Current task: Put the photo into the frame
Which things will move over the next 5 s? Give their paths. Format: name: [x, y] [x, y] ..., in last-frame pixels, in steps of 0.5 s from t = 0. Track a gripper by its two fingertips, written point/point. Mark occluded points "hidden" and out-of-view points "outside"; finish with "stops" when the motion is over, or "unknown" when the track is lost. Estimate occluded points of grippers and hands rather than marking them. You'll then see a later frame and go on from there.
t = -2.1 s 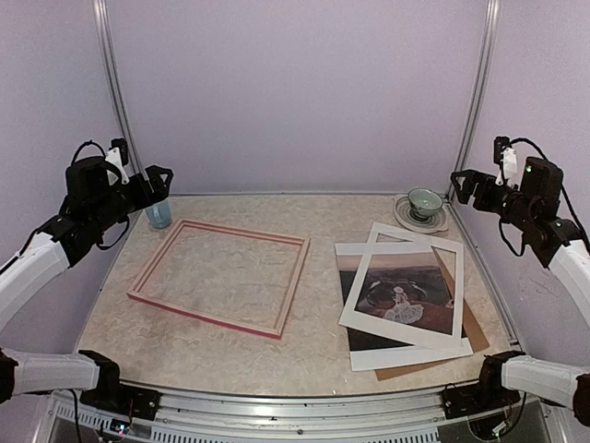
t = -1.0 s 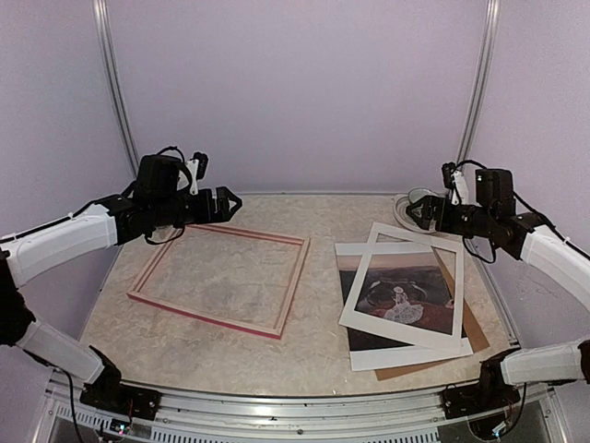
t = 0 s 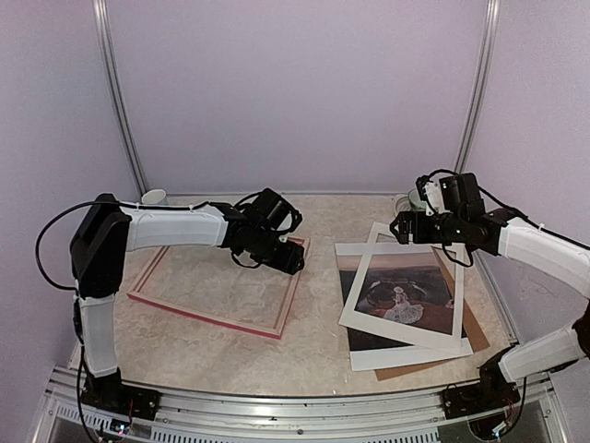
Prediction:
pink wooden picture frame: [225, 270] [225, 270] [226, 271] [228, 272] [231, 279] [229, 286] stops
robot's left gripper: [281, 260]/[302, 267] [286, 272]/[302, 277] [294, 279]/[305, 283] [295, 287]/[301, 289] [287, 317]/[292, 321] [266, 318]/[286, 337] [196, 266]/[229, 263] [165, 274]/[194, 255] [151, 297]/[178, 274] [150, 304]/[176, 281] [154, 302]/[179, 280]
robot's right gripper: [391, 227]/[422, 227] [391, 228]/[422, 227] [388, 231]/[419, 230] [379, 217]/[410, 217] [361, 217]/[391, 214] [333, 234]/[363, 228] [304, 251]/[332, 241] [289, 265]/[315, 253] [280, 273]/[304, 261] [278, 278]/[302, 266] [280, 286]/[302, 274]

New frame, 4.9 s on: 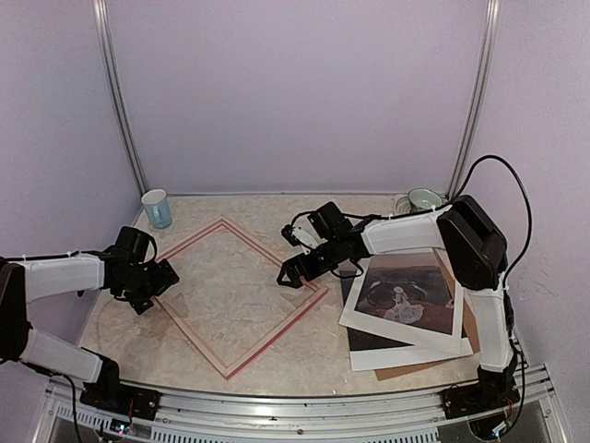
pink wooden picture frame: [229, 286] [230, 286] [236, 286] [237, 283] [240, 277] [244, 273] stops
robot's left gripper: [152, 302]/[177, 279] [158, 298]/[182, 276] [163, 293]/[188, 272] [166, 279]/[192, 258] [178, 265]/[202, 245] [187, 253]/[210, 234] [191, 251]/[214, 232] [192, 251]/[216, 232] [189, 247]/[213, 227] [216, 214]/[242, 196] [270, 224]/[297, 211]
robot's right gripper: [279, 283]/[301, 271] [280, 287]/[302, 275] [284, 299]/[307, 285] [283, 305]/[308, 290] [283, 305]/[308, 291] [282, 301]/[308, 287] [283, 300]/[310, 286] [285, 296]/[312, 281] [297, 276]/[326, 264] [353, 260]/[384, 258] [383, 260]/[413, 264]

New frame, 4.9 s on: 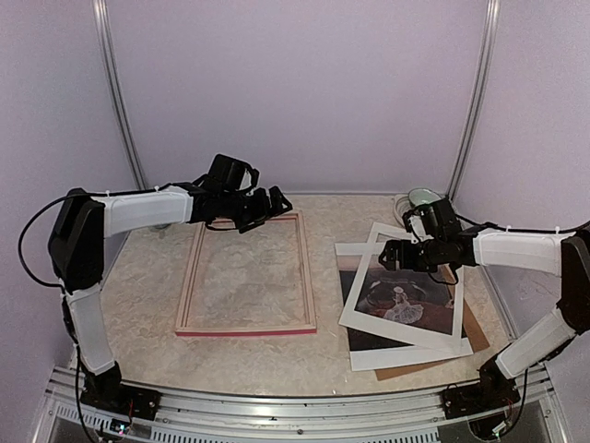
robot's left gripper: [265, 221]/[292, 208] [309, 249]/[338, 239] [326, 271]/[355, 263] [328, 284]/[358, 278] [333, 288]/[362, 278] [337, 289]/[364, 277] [337, 290]/[361, 273] [339, 290]/[360, 271] [339, 291]/[357, 274] [344, 287]/[357, 273] [347, 284]/[353, 278]
robot's right gripper: [380, 259]/[410, 262] [395, 267]/[425, 273] [396, 265]/[425, 272] [395, 270]/[424, 277] [393, 274]/[422, 281] [392, 273]/[420, 280] stops

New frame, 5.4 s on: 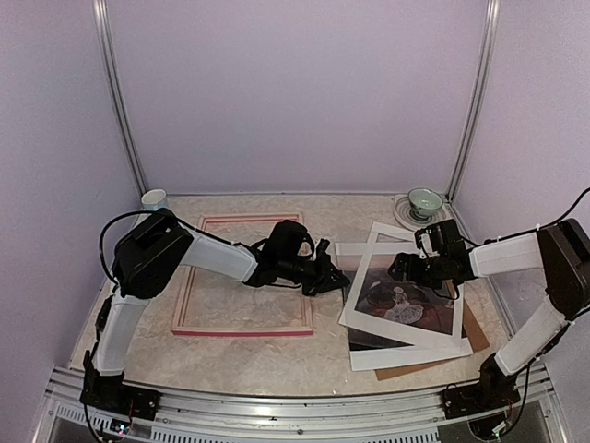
clear plastic sheet: [397, 291] [389, 285] [359, 277] [321, 274] [295, 273] [277, 271] [270, 271] [264, 271] [261, 270] [257, 267] [254, 267]
robot's left gripper: [348, 284]/[349, 283] [339, 279]/[339, 279] [306, 261]/[306, 261] [264, 260]/[264, 260] [239, 266]/[239, 266] [223, 268]/[225, 267] [216, 264]/[218, 263] [210, 268]/[212, 267] [209, 265]/[210, 264] [207, 254]/[209, 253] [205, 255]/[207, 254]
robot's right gripper: [389, 271]/[417, 278] [391, 265]/[419, 272] [388, 261]/[417, 267] [378, 263]/[407, 267] [356, 262]/[386, 264] [335, 260]/[365, 260] [320, 259]/[350, 259] [313, 261]/[342, 260] [306, 260]/[336, 259] [304, 262]/[334, 261] [298, 257]/[327, 256]

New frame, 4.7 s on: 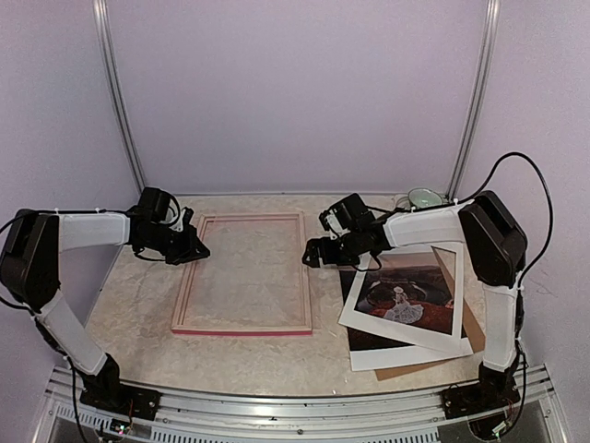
robot's left gripper: [207, 254]/[208, 253] [205, 256]/[206, 255] [204, 253]/[205, 252] [203, 252]/[205, 251] [201, 252]/[203, 252] [200, 252]/[201, 252] [198, 256]/[198, 255] stops
robot's right gripper: [303, 261]/[332, 260] [296, 257]/[325, 256] [293, 258]/[321, 256] [289, 254]/[317, 253] [286, 260]/[314, 258] [285, 260]/[313, 259] stops

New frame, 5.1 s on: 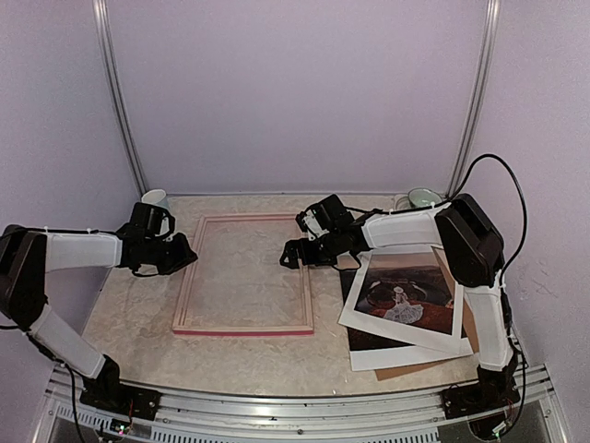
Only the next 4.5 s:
robot's left gripper: [195, 258]/[196, 257] [194, 263]/[199, 259] [190, 266]/[202, 259] [186, 265]/[204, 256] [187, 258]/[209, 247] [196, 262]/[217, 253] [199, 264]/[221, 256] [201, 227]/[223, 219] [204, 244]/[226, 238] [202, 227]/[224, 219]

